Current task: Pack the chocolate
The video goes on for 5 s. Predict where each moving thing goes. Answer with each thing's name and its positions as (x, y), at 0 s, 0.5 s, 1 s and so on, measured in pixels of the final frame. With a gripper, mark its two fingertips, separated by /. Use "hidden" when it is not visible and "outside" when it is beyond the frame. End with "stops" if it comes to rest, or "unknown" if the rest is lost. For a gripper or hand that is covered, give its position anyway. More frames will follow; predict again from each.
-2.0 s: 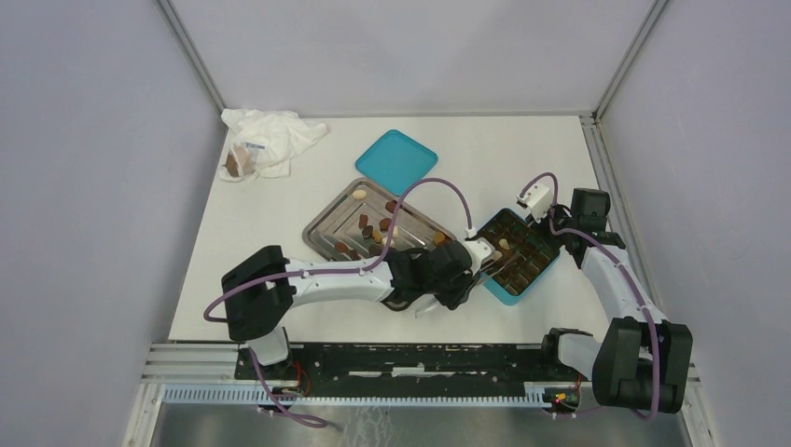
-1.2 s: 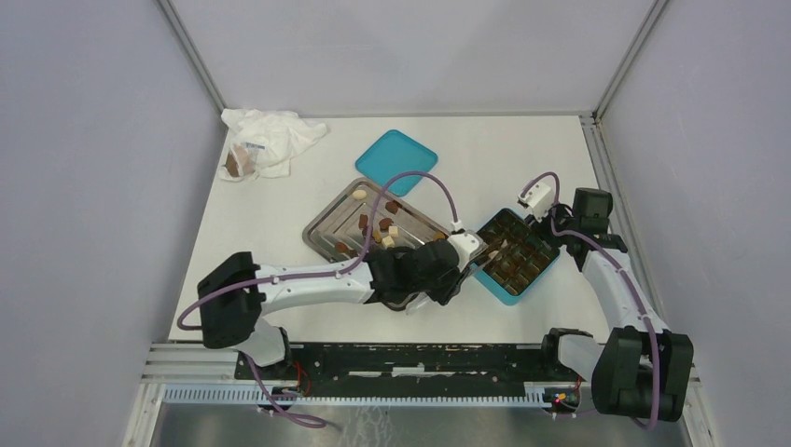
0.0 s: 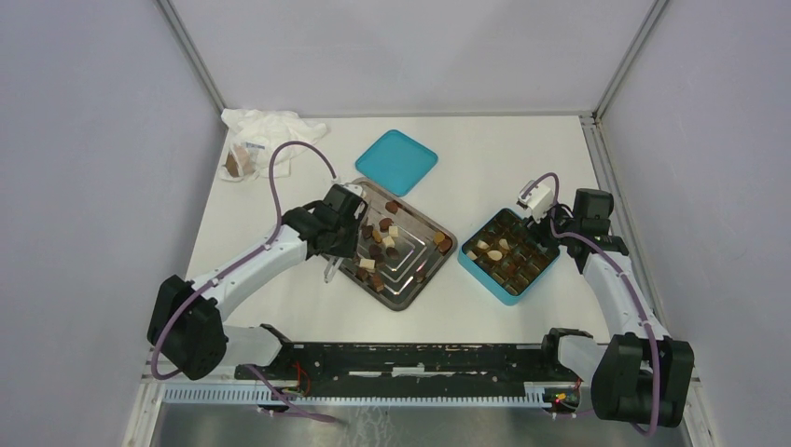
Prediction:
metal tongs: (347, 240) (347, 243) (347, 245) (346, 243) (357, 244) (371, 246) (386, 248) (405, 259) (425, 273) (446, 288) (450, 288)
oval brown chocolate: (363, 221) (363, 221) (363, 221) (363, 216) (380, 213) (402, 211) (424, 208) (447, 222) (471, 242) (495, 262) (499, 263)
robot's left gripper: (340, 248)/(352, 251) (340, 252)/(351, 254) (341, 255)/(350, 257) (340, 252)/(349, 254) (340, 245)/(350, 247) (355, 248)/(364, 250) (379, 255)/(387, 259) (415, 276)/(421, 282) (431, 302)/(437, 309) (443, 297)/(449, 305) (443, 294)/(450, 302)
robot's right gripper: (527, 232)/(540, 218) (527, 232)/(539, 219) (527, 233)/(539, 219) (527, 233)/(539, 219) (527, 236)/(542, 221) (535, 239)/(543, 232) (538, 235)/(538, 235) (536, 221)/(536, 221) (534, 223)/(534, 223) stops

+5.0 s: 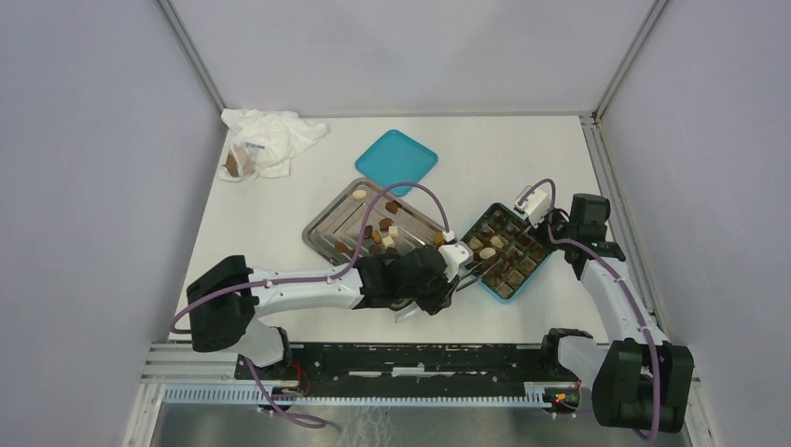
metal tongs: (450, 288) (447, 290) (447, 290) (424, 267) (370, 252) (365, 235) (368, 228) (370, 228) (370, 229) stops
robot's left gripper: (443, 294)/(449, 302) (439, 297)/(446, 304) (439, 296)/(447, 305) (419, 272)/(427, 280) (362, 256)/(373, 261) (353, 250)/(365, 254) (359, 240)/(371, 244) (362, 237)/(375, 241) (363, 237)/(374, 240) (360, 237)/(372, 240) (365, 243)/(376, 246)
robot's right gripper: (532, 227)/(532, 227) (533, 229)/(533, 229) (532, 230)/(533, 230) (534, 236)/(535, 235) (529, 239)/(547, 221) (526, 236)/(544, 217) (525, 236)/(544, 217) (525, 236)/(544, 217) (524, 237)/(543, 217) (523, 239)/(542, 218) (531, 240)/(549, 224)

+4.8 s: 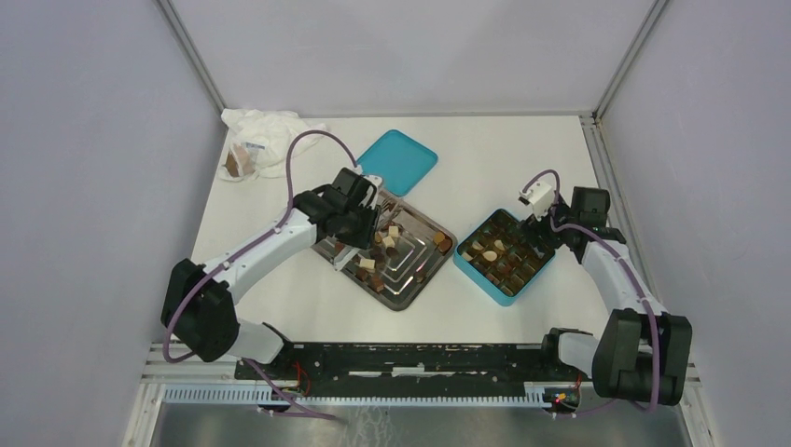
metal tongs: (365, 233) (384, 239) (406, 246) (430, 257) (451, 268) (458, 278) (466, 286) (484, 282) (494, 279) stops
square brown chocolate: (387, 205) (416, 208) (446, 213) (480, 223) (508, 233) (506, 242) (504, 244) hidden hidden hidden hidden
robot's left gripper: (362, 242)/(372, 245) (375, 245)/(385, 250) (399, 254)/(408, 260) (429, 269)/(437, 277) (441, 275)/(449, 284) (449, 284)/(457, 293) (456, 294)/(464, 303) (475, 289)/(483, 297) (482, 287)/(491, 295) stops
robot's right gripper: (527, 240)/(547, 221) (532, 237)/(542, 227) (530, 232)/(531, 232) (537, 221)/(537, 221) (531, 222)/(531, 222) (525, 235)/(525, 235) (522, 240)/(529, 232) (548, 215)/(562, 206) (557, 213)/(574, 205) stops

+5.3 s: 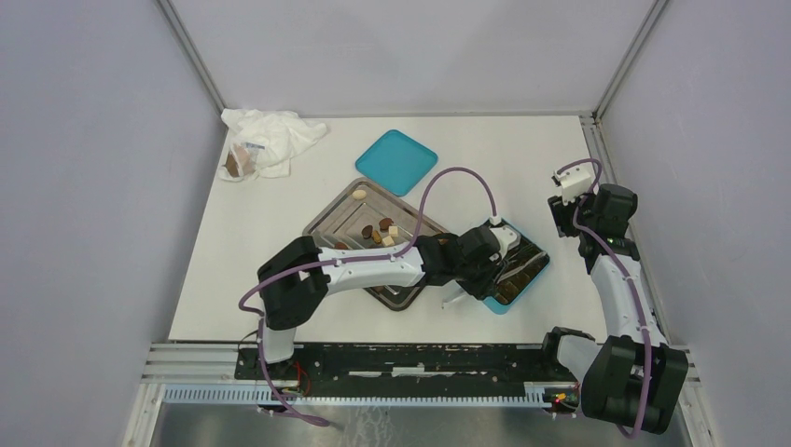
metal tongs: (494, 279) (455, 267) (401, 248) (376, 250) (374, 254) (373, 256) (373, 257) (373, 259) (374, 256) (388, 253) (428, 271)
cream chocolate piece: (393, 231) (393, 231) hidden hidden (393, 231) (393, 231) (393, 231) (393, 231) (398, 224) (420, 219) (471, 241)
robot's left gripper: (483, 284)/(492, 292) (451, 272)/(460, 280) (391, 253)/(402, 258) (367, 256)/(379, 260) (366, 263)/(378, 267) (363, 263)/(375, 267) (362, 263)/(375, 268) (364, 266)/(375, 270) (367, 263)/(378, 267) (383, 263)/(393, 266) (425, 283)/(433, 289)
robot's right gripper: (556, 214)/(573, 207) (551, 217)/(567, 209) (542, 226)/(557, 217) stops

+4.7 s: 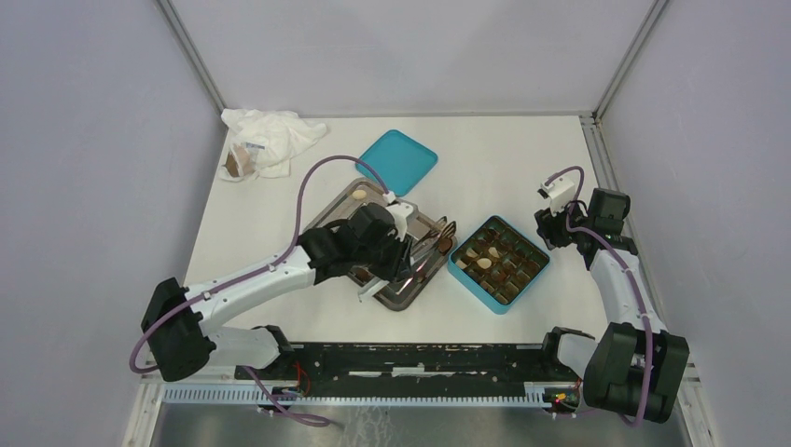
metal tongs: (407, 259) (447, 281) (463, 285) (479, 289) (481, 288) (483, 287) (479, 284) (471, 278) (433, 263) (395, 253) (399, 260)
cream chocolate piece: (446, 226) (493, 255) (509, 262) (525, 269) (525, 269) (525, 268) (524, 271) stops
robot's left gripper: (402, 269)/(411, 274) (441, 293)/(449, 300) (467, 298)/(475, 306) (472, 297)/(480, 304) (472, 296)/(480, 304) (473, 295)/(481, 303) (473, 294)/(482, 302) (464, 287)/(472, 294) (421, 263)/(431, 269) (389, 261)/(398, 266) (392, 268)/(401, 273)

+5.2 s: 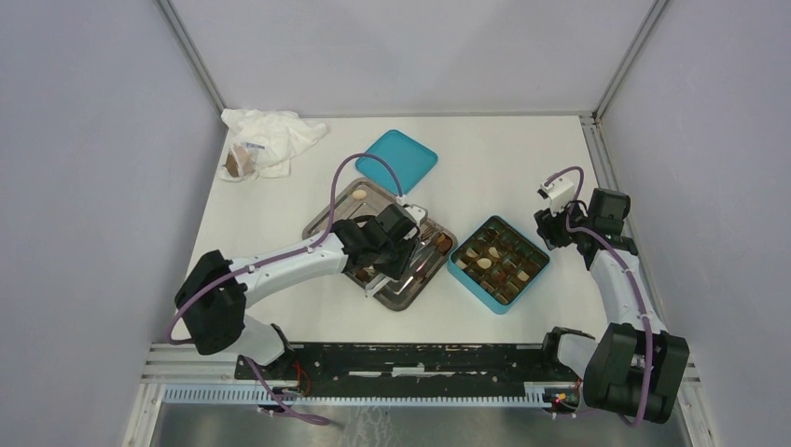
metal tongs: (402, 262) (404, 263) (405, 263) (406, 262) (403, 262) (401, 259) (401, 258) (412, 267) (424, 277) (446, 290) (463, 295)
oval brown chocolate: (496, 275) (496, 275) (496, 275) (496, 275) (496, 275) (496, 275) (495, 276) (494, 275) (501, 263) stops
square brown chocolate: (504, 245) (504, 245) (504, 245) (504, 245) (504, 245) (504, 245) (504, 245) (503, 243) (510, 229) stops
cream chocolate piece: (523, 275) (523, 275) (523, 275) (523, 275) (523, 275) (523, 275) (523, 276) (523, 275) (530, 263) stops
round caramel chocolate: (439, 237) (439, 237) (439, 237) (438, 237) (436, 234) (435, 228) (437, 224) (455, 234) (472, 246) (495, 265) (512, 271)
robot's left gripper: (397, 268)/(406, 273) (398, 268)/(408, 273) (399, 267)/(410, 273) (398, 266)/(408, 272) (396, 267)/(407, 274) (398, 265)/(407, 271) (393, 266)/(402, 272) (407, 274)/(415, 281) (417, 282)/(425, 290) (436, 298)/(443, 307) (455, 301)/(462, 310)
robot's right gripper: (538, 230)/(554, 218) (538, 230)/(554, 218) (538, 230)/(554, 218) (538, 230)/(554, 218) (538, 230)/(554, 218) (536, 231)/(552, 219) (525, 243)/(541, 228) (522, 241)/(523, 240) (530, 220)/(530, 220) stops

